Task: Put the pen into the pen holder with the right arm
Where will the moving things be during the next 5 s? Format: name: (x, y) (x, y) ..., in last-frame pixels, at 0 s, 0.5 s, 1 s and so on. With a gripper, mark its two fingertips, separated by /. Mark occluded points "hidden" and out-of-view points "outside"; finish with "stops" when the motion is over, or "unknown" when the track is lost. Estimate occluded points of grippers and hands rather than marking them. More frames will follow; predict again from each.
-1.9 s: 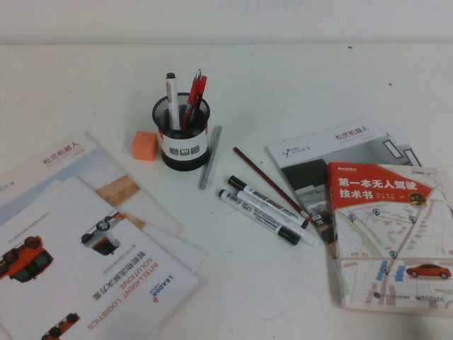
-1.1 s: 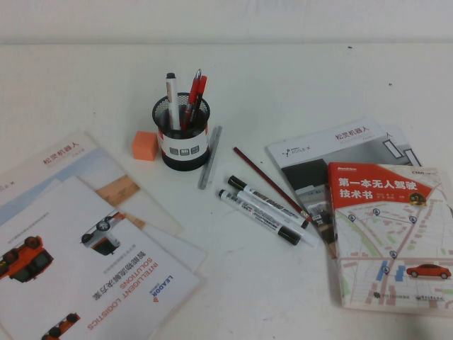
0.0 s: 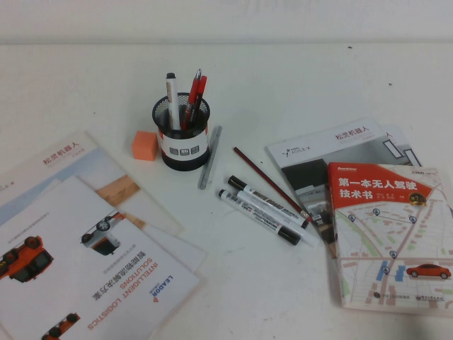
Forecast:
robot's right gripper: outside outside outside outside (403, 229)/(403, 229) (261, 206)/(261, 206) (238, 213)/(249, 199) (244, 213)/(254, 201) (245, 214)/(253, 202) (234, 212)/(242, 200) (235, 225)/(243, 213)

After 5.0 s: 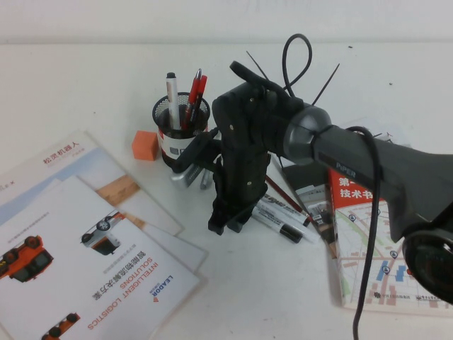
white whiteboard marker with black cap: (262, 214) (262, 214) (261, 215) (259, 209) (244, 179) (228, 150) (202, 108) (179, 78) (182, 100) (184, 115) (184, 115)
robot's right gripper: (235, 225)/(243, 213) (227, 201)/(236, 189) (228, 208)/(237, 197) (230, 212)/(239, 201) (234, 207)/(239, 201) (194, 150)/(201, 145) (185, 34)/(194, 32) (167, 38)/(176, 34) (167, 60)/(190, 51) (212, 45)/(212, 45) (308, 152)/(308, 151)

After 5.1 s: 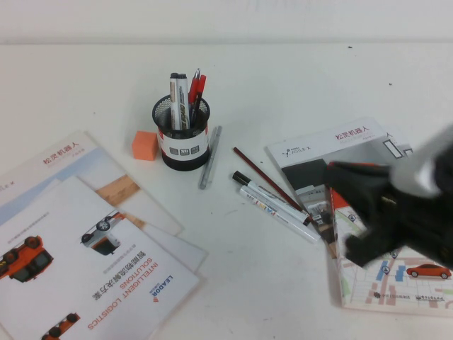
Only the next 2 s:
robot's right gripper: (332, 167)/(332, 167) outside outside outside outside

